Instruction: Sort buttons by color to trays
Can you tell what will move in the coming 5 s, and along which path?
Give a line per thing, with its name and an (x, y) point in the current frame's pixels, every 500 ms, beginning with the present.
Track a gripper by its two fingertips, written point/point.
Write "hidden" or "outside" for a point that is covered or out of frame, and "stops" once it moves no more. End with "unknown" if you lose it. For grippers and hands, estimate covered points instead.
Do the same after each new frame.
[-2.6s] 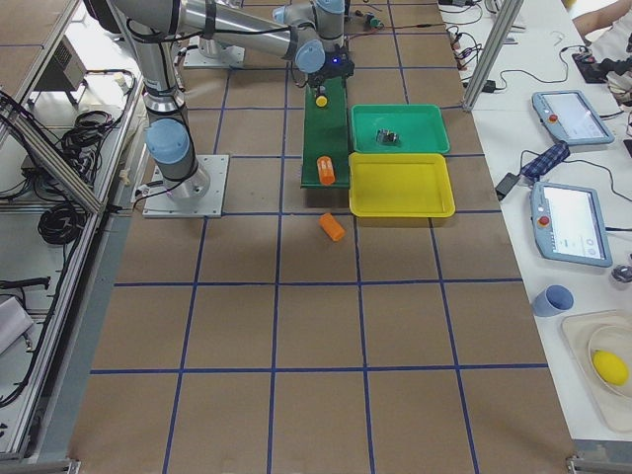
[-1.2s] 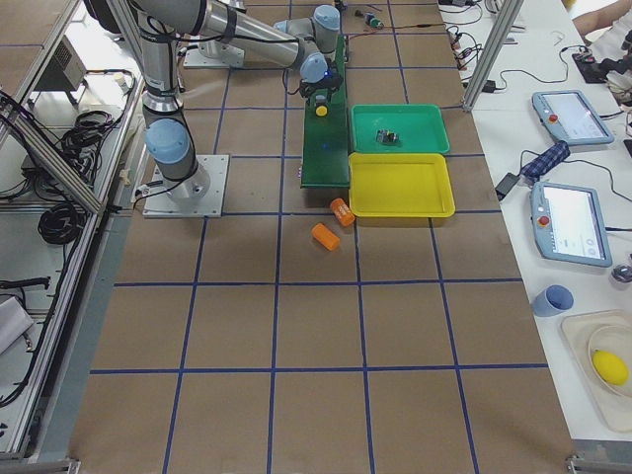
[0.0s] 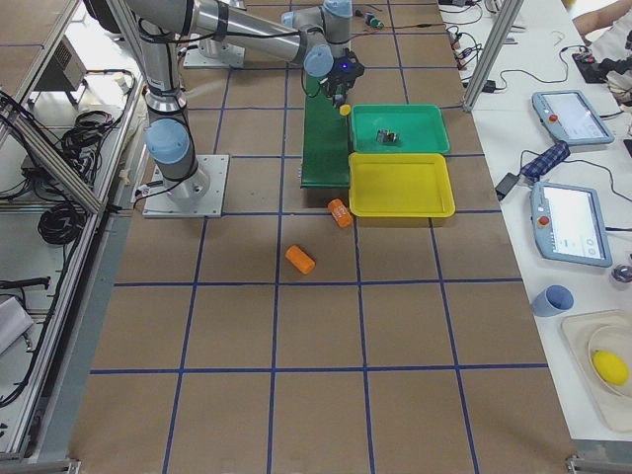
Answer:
yellow push button: (342, 106) (360, 137) (379, 169) (380, 186) (378, 194) stops
yellow push button: hidden hidden (337, 42) (328, 49) (322, 54) hidden hidden hidden hidden hidden hidden
robot's left gripper: (342, 6)/(341, 9) (345, 14)/(342, 18) (344, 36)/(339, 39) (329, 49)/(318, 52) (336, 35)/(319, 41) (359, 8)/(346, 18) (376, 5)/(365, 15) (376, 10)/(366, 19) (374, 16)/(367, 22) (372, 18)/(368, 21) (360, 15)/(355, 16)
robot's right gripper: (349, 107)/(340, 111) (369, 139)/(362, 145) (378, 164)/(374, 172) (381, 172)/(375, 185) (371, 153)/(362, 172) (346, 120)/(331, 137) (326, 112)/(307, 126) (322, 107)/(300, 116) (325, 105)/(302, 113) (329, 107)/(307, 115) (330, 107)/(307, 115)

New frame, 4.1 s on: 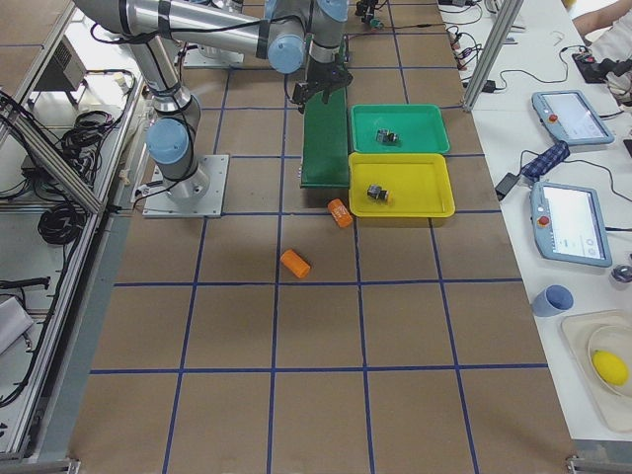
robot's left gripper: (374, 17)/(367, 23) (371, 17)/(367, 20) (356, 15)/(350, 16) (332, 36)/(324, 36) (329, 41)/(312, 42) (340, 17)/(321, 22) outside outside outside outside outside
robot's right gripper: (326, 105)/(303, 113) (330, 107)/(307, 115) (330, 107)/(308, 115) (335, 105)/(312, 114) (337, 105)/(314, 115) (334, 105)/(311, 114) (333, 102)/(309, 108) (336, 101)/(313, 108) (342, 93)/(319, 102) stops

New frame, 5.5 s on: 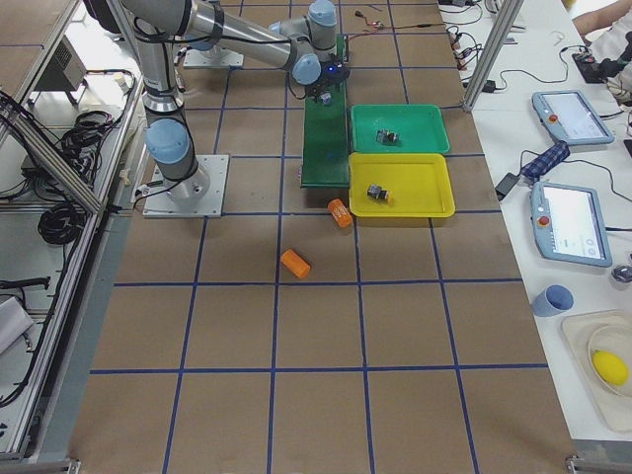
yellow push button: (325, 97) (325, 99) (325, 102) (329, 103) (337, 106) (360, 127) (379, 146) (384, 160) (390, 174) stops
robot's right gripper: (337, 94)/(316, 103) (335, 99)/(314, 107) (335, 101)/(315, 109) (332, 108)/(323, 113) (340, 107)/(332, 113) (366, 132)/(360, 139) (394, 150)/(390, 158) (404, 161)/(400, 169) (405, 157)/(398, 172) (386, 136)/(373, 154) (355, 112)/(332, 124)

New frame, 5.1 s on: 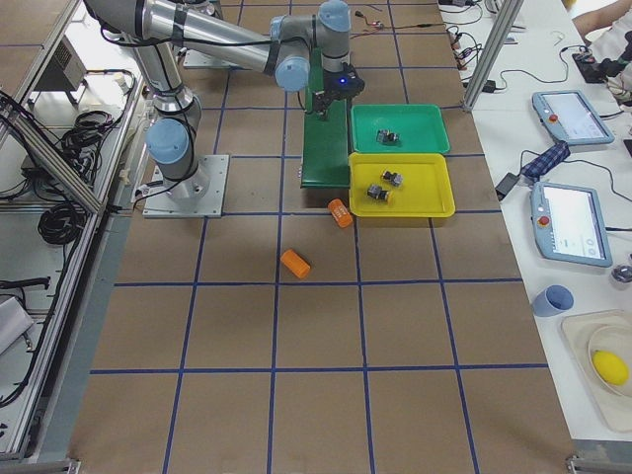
green push button: (322, 111) (322, 113) (322, 115) (322, 117) (324, 119) (341, 112) (358, 106) (376, 107) (393, 108) (399, 115) (400, 116)
robot's right gripper: (351, 110)/(327, 121) (336, 104)/(312, 109) (334, 107)/(310, 111) (333, 112)/(310, 115) (329, 115)/(315, 118) (338, 113)/(330, 116) (359, 103)/(352, 107) (382, 103)/(378, 109) (389, 107)/(388, 113) (390, 101)/(387, 118) (384, 100)/(378, 118)

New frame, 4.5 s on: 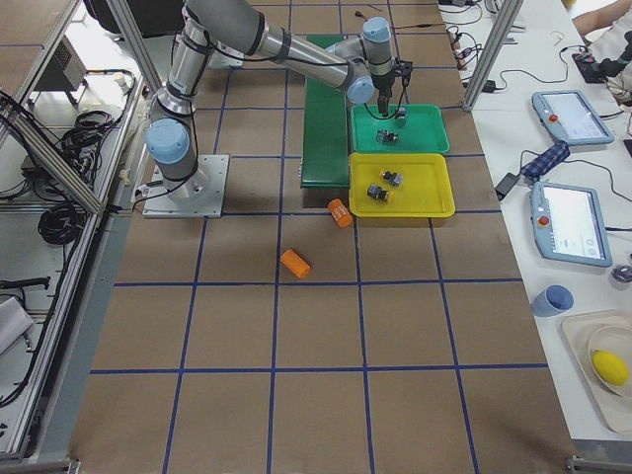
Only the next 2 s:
robot's right gripper: (390, 100)/(387, 118) (383, 101)/(376, 119) (370, 113)/(358, 130) (335, 81)/(328, 101) (309, 77)/(305, 97)

